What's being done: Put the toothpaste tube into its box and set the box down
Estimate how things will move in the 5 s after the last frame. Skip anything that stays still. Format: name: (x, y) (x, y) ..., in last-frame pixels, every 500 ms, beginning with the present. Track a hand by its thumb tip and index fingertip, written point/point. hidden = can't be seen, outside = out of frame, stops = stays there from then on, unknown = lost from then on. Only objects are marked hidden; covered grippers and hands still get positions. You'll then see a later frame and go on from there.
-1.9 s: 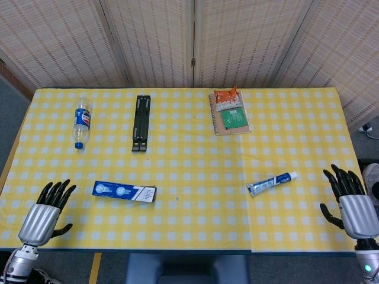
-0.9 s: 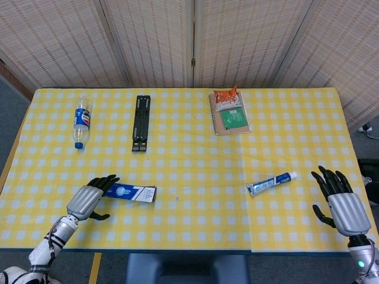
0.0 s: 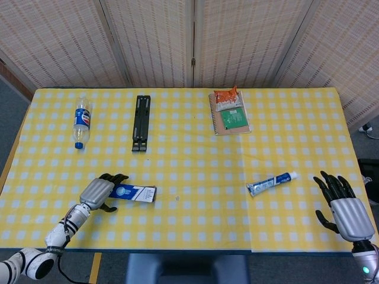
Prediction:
left robot hand: (117, 208)/(128, 177) (117, 203)/(124, 181) (118, 204)/(125, 184) (117, 204)/(124, 185) (117, 203)/(122, 184) (121, 206)/(125, 187) (122, 202)/(126, 182) (122, 198)/(125, 179) (124, 200)/(127, 181) (124, 201)/(128, 182) (120, 200)/(124, 180)
right robot hand: (317, 211)/(314, 177) (319, 211)/(317, 177) (326, 210)/(327, 176) (333, 210)/(336, 175) (333, 210)/(335, 175) (313, 203)/(311, 169) (292, 197)/(280, 167) (277, 193)/(260, 171) (280, 194)/(265, 176) (279, 194)/(266, 177) (271, 193)/(259, 177)

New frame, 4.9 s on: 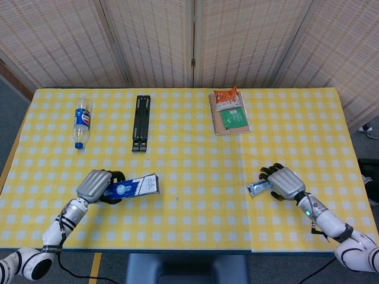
blue and white toothpaste box: (127, 189) (126, 189) (124, 189) (122, 188) (122, 189) (138, 193) (156, 198) (173, 203) (183, 207) (187, 206) (190, 204)
blue toothpaste tube: (271, 183) (271, 183) (269, 182) (267, 178) (260, 171) (246, 156) (233, 147) (223, 151) (221, 158) (219, 161) (216, 157)
left robot hand: (121, 200)/(124, 180) (119, 200)/(123, 180) (117, 200)/(121, 180) (116, 199)/(119, 180) (117, 201)/(119, 180) (133, 207)/(134, 184) (152, 213)/(152, 188) (168, 219)/(170, 193) (177, 222)/(181, 196) (181, 221)/(186, 194) (185, 218)/(190, 192)
right robot hand: (272, 193)/(259, 177) (269, 192)/(259, 179) (265, 189)/(258, 179) (263, 183)/(258, 172) (257, 175)/(257, 162) (248, 160)/(251, 143) (238, 150)/(244, 130) (228, 153)/(234, 131) (224, 161)/(229, 137) (221, 164)/(223, 140) (217, 161)/(218, 137)

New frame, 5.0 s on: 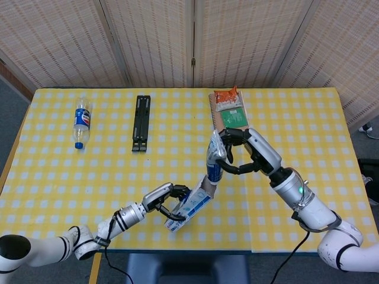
blue and white toothpaste box: (190, 204) (187, 203) (183, 200) (180, 198) (178, 198) (177, 197) (177, 196) (177, 194) (172, 192) (157, 186) (135, 180)
blue toothpaste tube: (216, 157) (218, 158) (210, 160) (206, 159) (207, 155) (209, 155) (209, 156) hidden hidden hidden hidden
left robot hand: (185, 218)/(190, 192) (182, 218)/(187, 191) (178, 214)/(183, 187) (176, 213)/(179, 184) (174, 212)/(177, 184) (174, 211)/(177, 182) (174, 210)/(177, 182) (173, 210)/(176, 180) (167, 207)/(170, 179) (152, 200)/(156, 175) (130, 191)/(136, 169)
right robot hand: (217, 161)/(218, 137) (221, 163)/(216, 142) (215, 164)/(204, 145) (211, 164)/(196, 140) (213, 159)/(197, 135) (214, 159)/(199, 136) (214, 160)/(199, 138) (211, 162)/(200, 126) (224, 162)/(219, 112) (252, 171)/(249, 117) (276, 190)/(273, 139)

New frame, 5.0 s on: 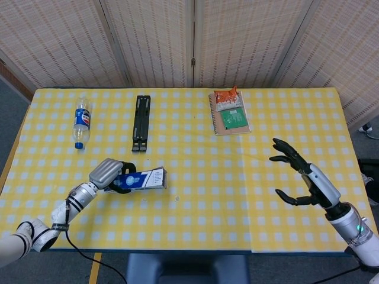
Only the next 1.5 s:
left robot hand: (130, 191)/(136, 169) (127, 190)/(138, 168) (116, 189)/(125, 165) (74, 211)/(77, 179)
right robot hand: (276, 190)/(273, 139) (279, 191)/(276, 142) (290, 188)/(295, 140) (320, 199)/(323, 162)

